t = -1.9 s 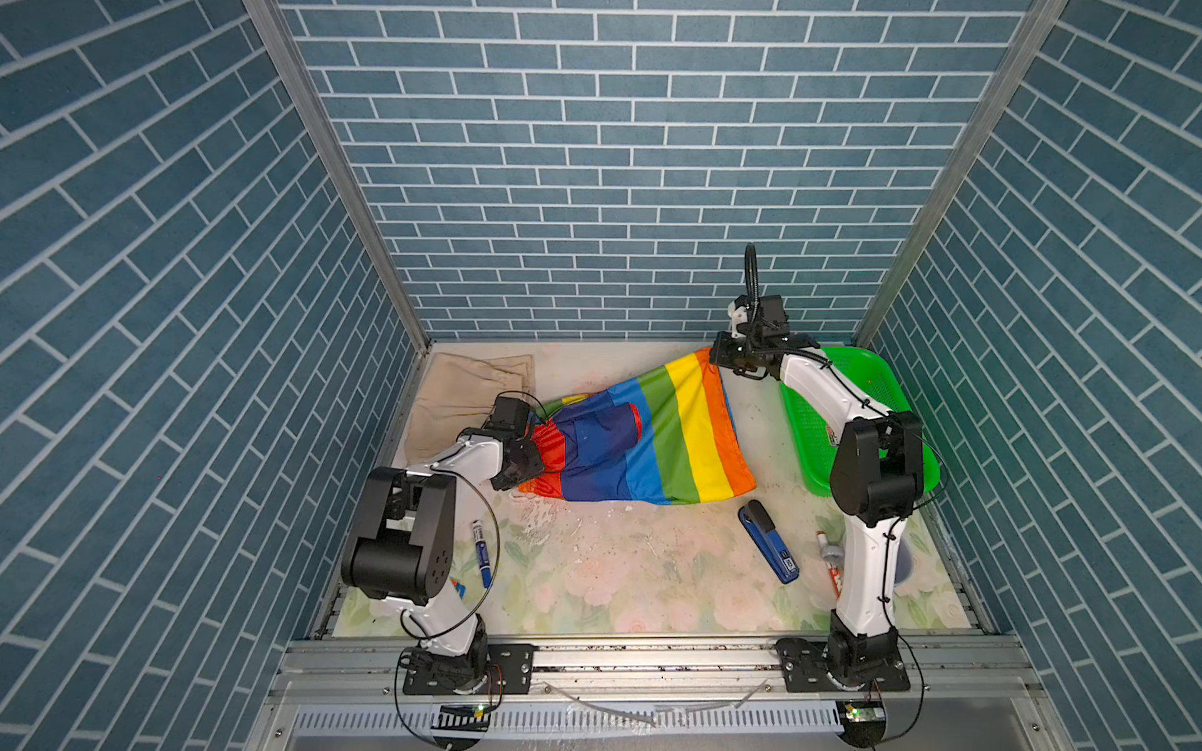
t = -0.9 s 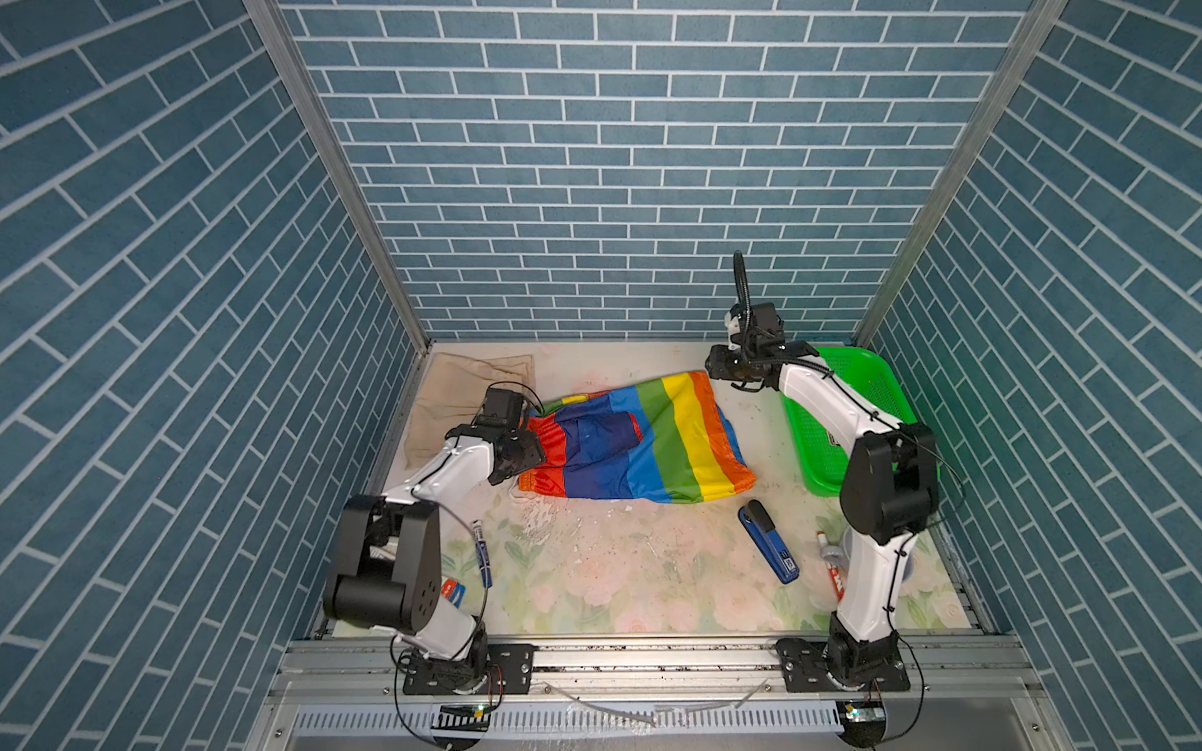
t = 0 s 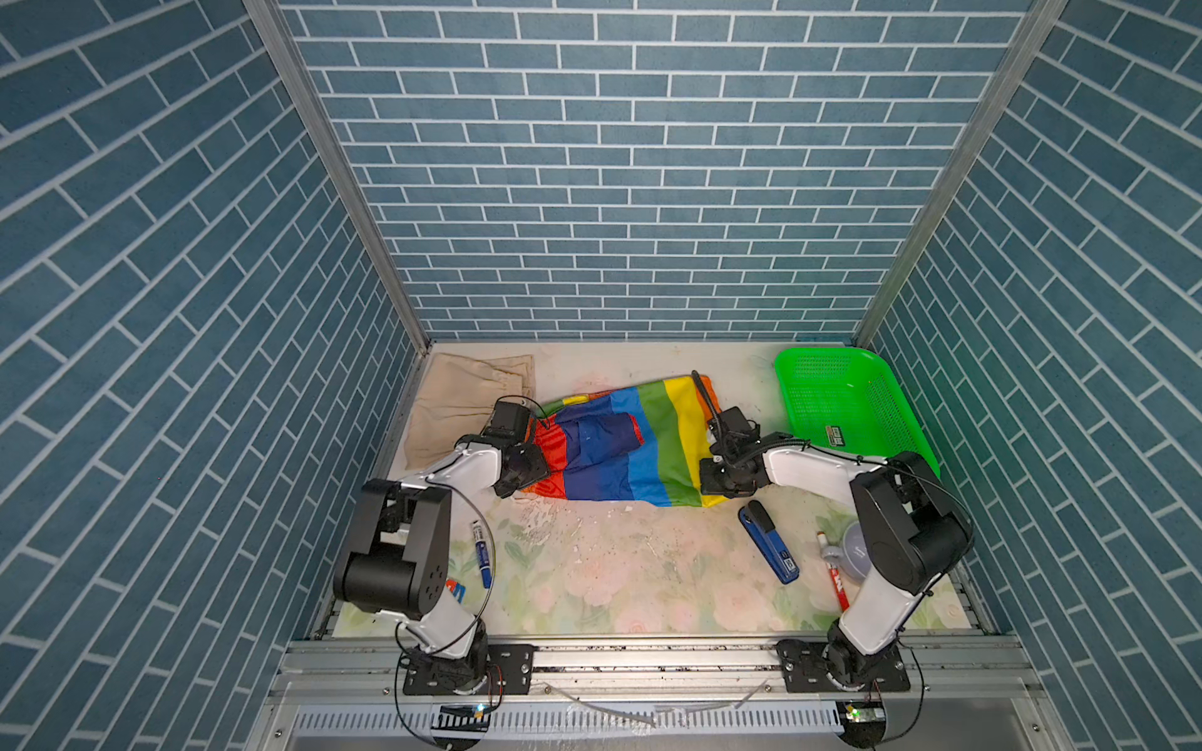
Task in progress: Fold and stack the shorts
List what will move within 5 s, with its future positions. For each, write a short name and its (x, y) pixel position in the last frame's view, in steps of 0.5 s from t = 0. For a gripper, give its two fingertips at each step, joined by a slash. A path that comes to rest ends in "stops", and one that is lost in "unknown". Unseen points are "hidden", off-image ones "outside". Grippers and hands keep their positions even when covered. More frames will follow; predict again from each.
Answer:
robot's left gripper: (522, 479)/(546, 467) (522, 478)/(548, 464) (485, 454)/(518, 435) (443, 495)/(474, 462) (451, 500)/(481, 468) (479, 506)/(502, 473) (516, 480)/(540, 452) (529, 465)/(551, 438) (550, 458)/(568, 435) (563, 443)/(565, 441) (562, 444)/(564, 441)
robot's right gripper: (707, 485)/(708, 485) (741, 474)/(741, 474) (612, 448)/(636, 430) (524, 489)/(543, 463) (519, 493)/(533, 474) (540, 482)/(541, 481) (552, 473)/(554, 473) (553, 461)/(554, 460) (554, 462)/(555, 462) (559, 467)/(568, 466) (619, 443)/(621, 443)

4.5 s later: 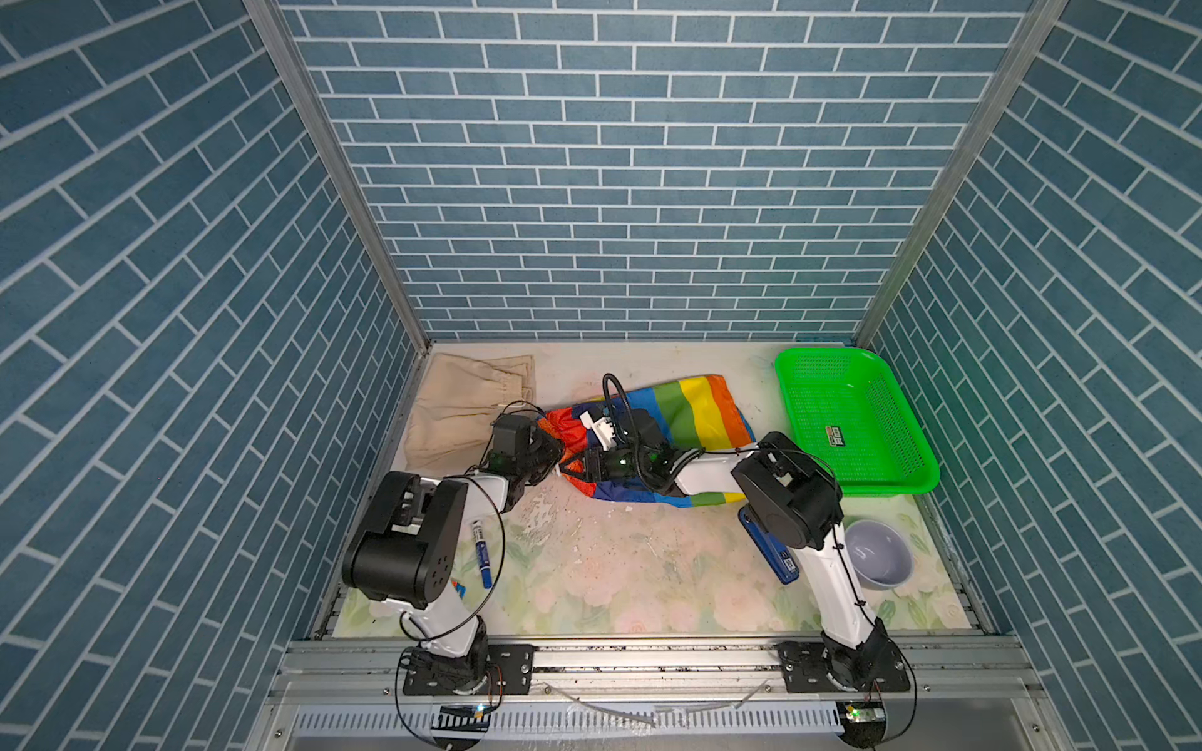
rainbow striped shorts: (652, 443) (652, 448) (649, 452) (643, 455) (638, 459) (637, 464) (646, 465) (647, 470) (649, 473) stops
robot's left gripper: (563, 443)/(565, 441) (562, 444)/(564, 441) (553, 444)/(556, 442) (543, 429)/(546, 427) (541, 419)/(545, 417) (549, 421)/(553, 420) (583, 419)/(588, 418) (624, 418)/(629, 418) (653, 436)/(657, 436) (667, 428)/(672, 427) (669, 447)/(698, 439)
robot's right gripper: (559, 467)/(568, 466) (619, 443)/(621, 443) (636, 481)/(636, 481) (640, 470)/(641, 470) (615, 479)/(615, 479) (629, 467)/(630, 467) (699, 492)/(699, 492) (713, 520)/(714, 520) stops

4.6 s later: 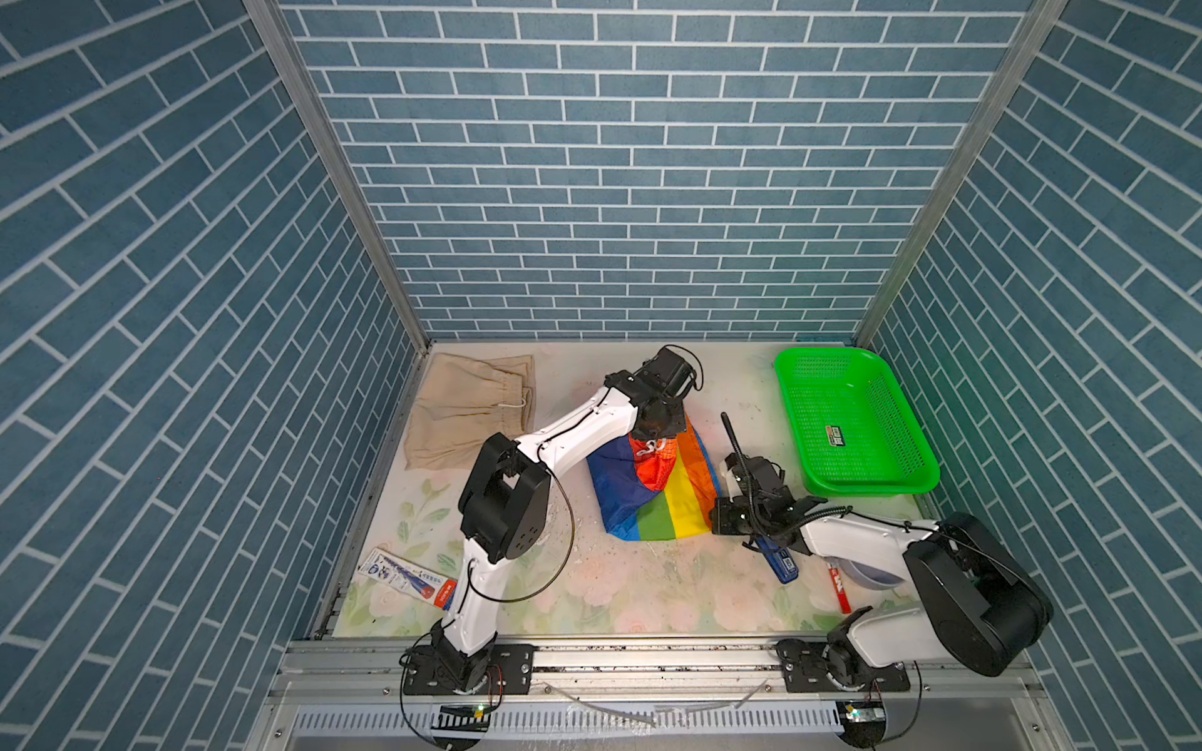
robot's left gripper: (668, 428)/(672, 427) (670, 449)/(702, 440) (694, 423)/(728, 412) (649, 420)/(666, 415) (629, 454)/(645, 447) (616, 441)/(638, 431) (532, 457)/(566, 434) (535, 491)/(567, 468) (571, 489)/(598, 467) (596, 476)/(615, 458) (617, 473)/(618, 471)
robot's right gripper: (711, 516)/(712, 516) (710, 515)/(711, 515) (731, 510)/(732, 510) (686, 462)/(687, 462) (689, 475)/(689, 476) (669, 458)/(675, 458) (615, 506)/(631, 492) (606, 532)/(621, 516) (616, 524)/(616, 524) stops

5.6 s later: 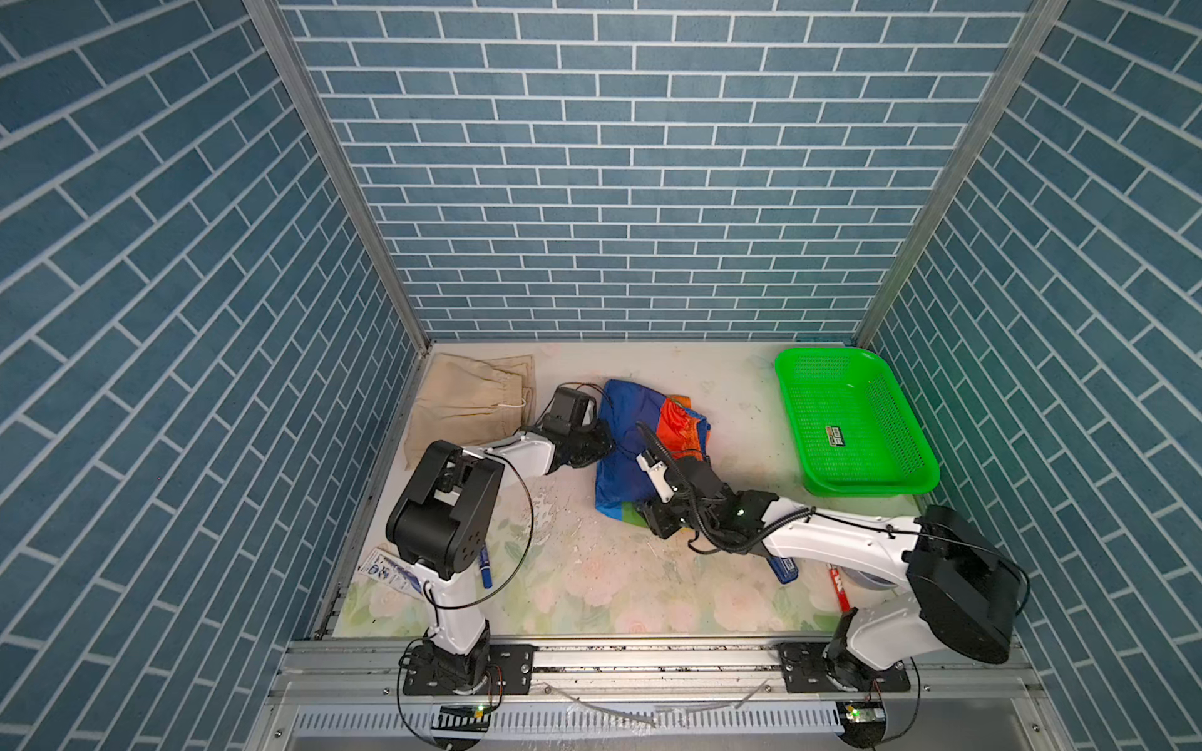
rainbow striped shorts: (654, 458) (631, 432) (616, 421) (601, 412) (585, 401) (565, 391) (550, 389) (533, 394) (516, 396) (506, 397) (491, 402)
robot's left gripper: (615, 441)/(615, 441) (594, 411)/(594, 411) (585, 400)/(585, 400) (571, 388)/(571, 388) (555, 377)/(556, 377) (541, 359)/(542, 359) (524, 356)/(525, 356) (505, 363)/(506, 363) (482, 368)/(482, 367) (473, 367)/(473, 367) (448, 388)/(449, 388)
robot's right gripper: (635, 506)/(654, 494) (669, 491)/(690, 482) (675, 488)/(696, 480) (679, 484)/(699, 477) (681, 480)/(700, 474) (684, 481)/(704, 475) (686, 481)/(706, 475) (687, 483)/(706, 477) stops

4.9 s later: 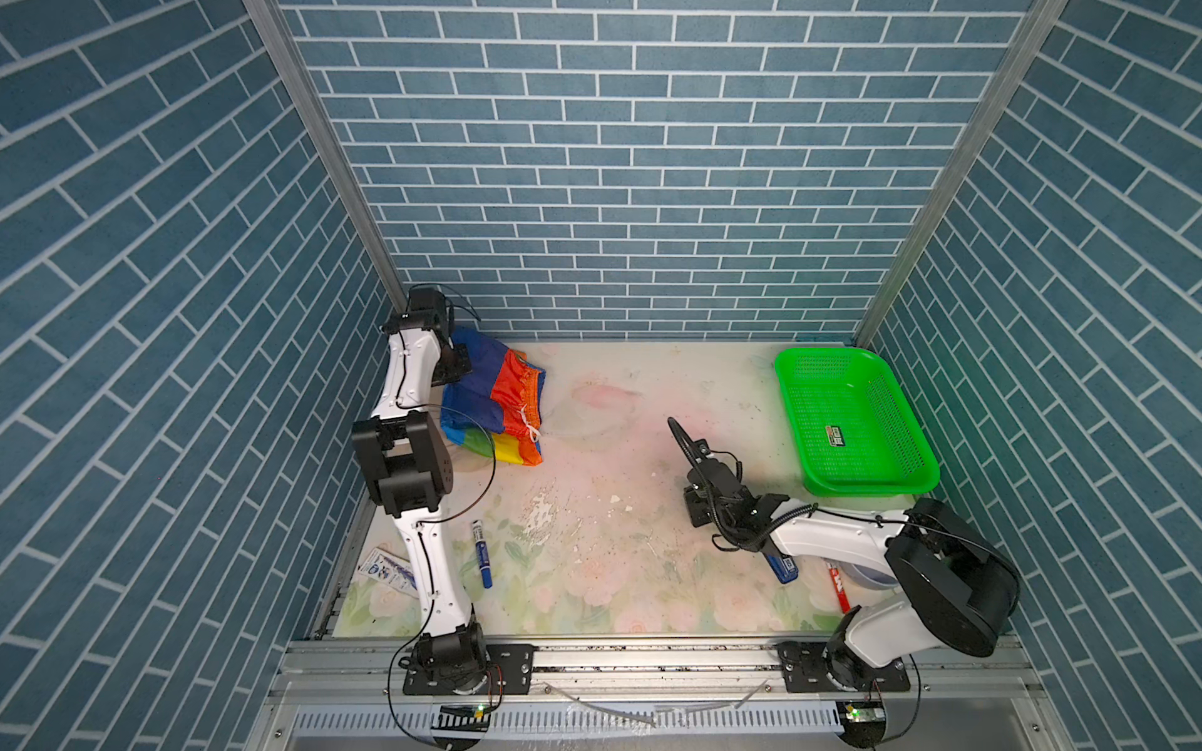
rainbow striped shorts: (492, 400) (488, 409) (485, 411) (485, 411) (485, 411) (485, 411) (485, 411) (485, 411) (485, 411) (522, 405) (532, 404)
robot's left gripper: (454, 376)/(454, 376) (434, 413)/(461, 404) (419, 415)/(460, 400) (415, 390)/(467, 369) (437, 412)/(488, 393) (449, 384)/(500, 369) (439, 369)/(453, 364) (435, 399)/(456, 389) (444, 420)/(458, 412) (496, 415)/(506, 410) (481, 389)/(498, 382)
robot's right gripper: (688, 491)/(707, 485) (689, 494)/(708, 488) (690, 492)/(709, 486) (712, 449)/(760, 443) (780, 435)/(831, 442) (781, 456)/(831, 462) (770, 462)/(803, 465) (764, 459)/(797, 463) (757, 452)/(789, 456) (752, 443)/(783, 446) (752, 442)/(783, 446)

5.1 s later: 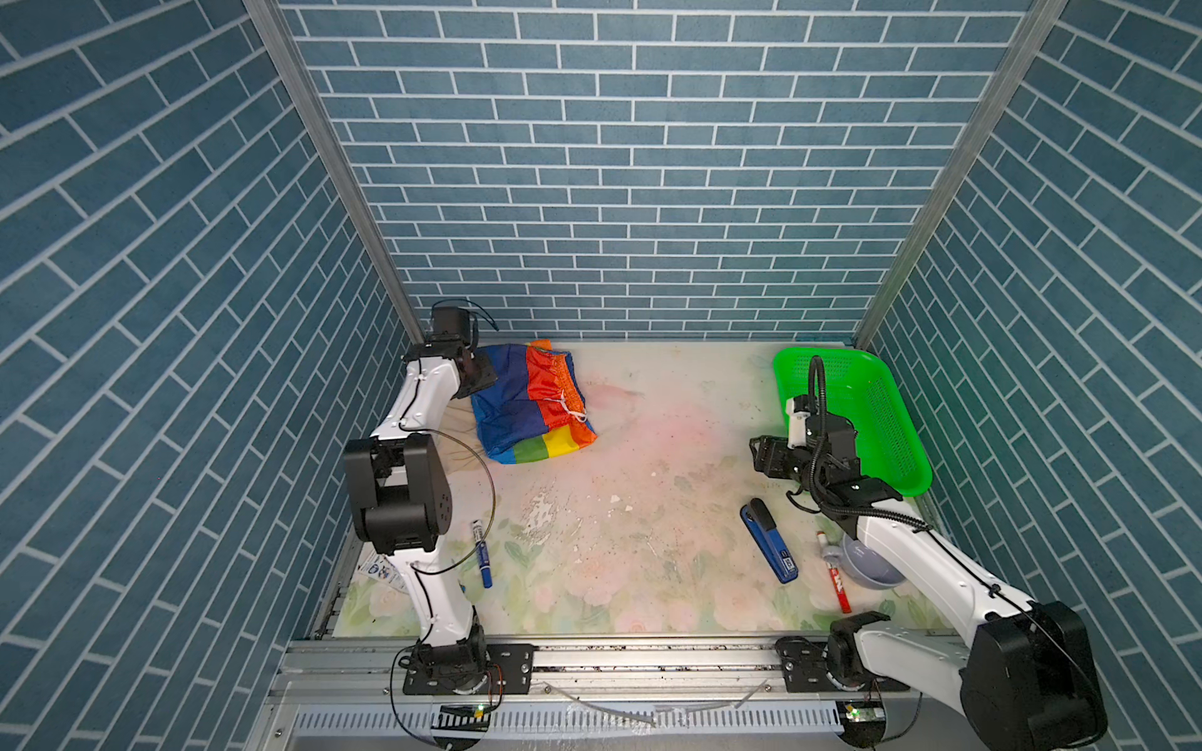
rainbow striped shorts: (532, 404) (532, 404) (532, 403) (535, 396) (533, 368) (524, 391) (500, 424) stops
robot's left gripper: (475, 381)/(487, 376) (469, 397)/(487, 387) (485, 394)/(487, 393) (495, 370)/(495, 370) (504, 332)/(504, 332) (485, 356)/(486, 355) (444, 441)/(457, 426) (425, 412)/(458, 381) (415, 419)/(459, 392) (428, 469)/(472, 445) (434, 462)/(479, 446)
robot's right gripper: (752, 442)/(783, 446) (752, 444)/(783, 448) (751, 444)/(782, 448) (751, 444)/(783, 448) (752, 442)/(783, 447) (751, 442)/(782, 447) (750, 445)/(781, 450) (759, 450)/(794, 455) (782, 450)/(821, 458) (798, 451)/(848, 459) (802, 444)/(850, 451)

